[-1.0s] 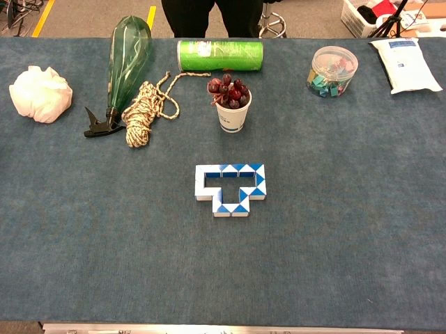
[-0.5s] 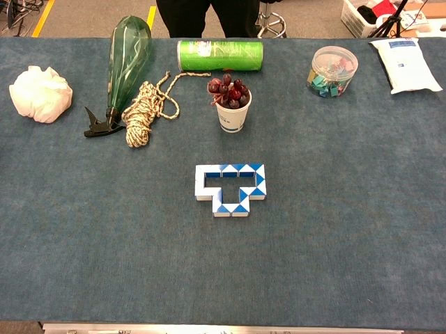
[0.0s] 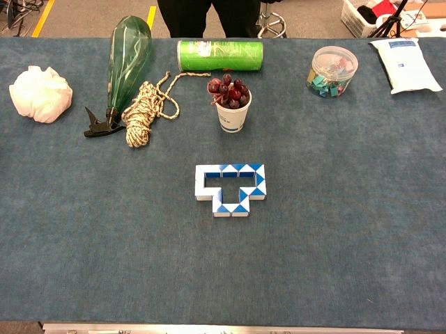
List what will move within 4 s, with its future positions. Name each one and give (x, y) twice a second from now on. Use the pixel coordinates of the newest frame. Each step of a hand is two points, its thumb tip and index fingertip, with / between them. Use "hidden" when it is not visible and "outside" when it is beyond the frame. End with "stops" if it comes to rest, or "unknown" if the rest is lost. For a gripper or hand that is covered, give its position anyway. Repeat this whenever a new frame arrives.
five-fingered robot hand: outside outside outside outside outside outside outside (445, 103)/(410, 58) (436, 99)/(387, 54)

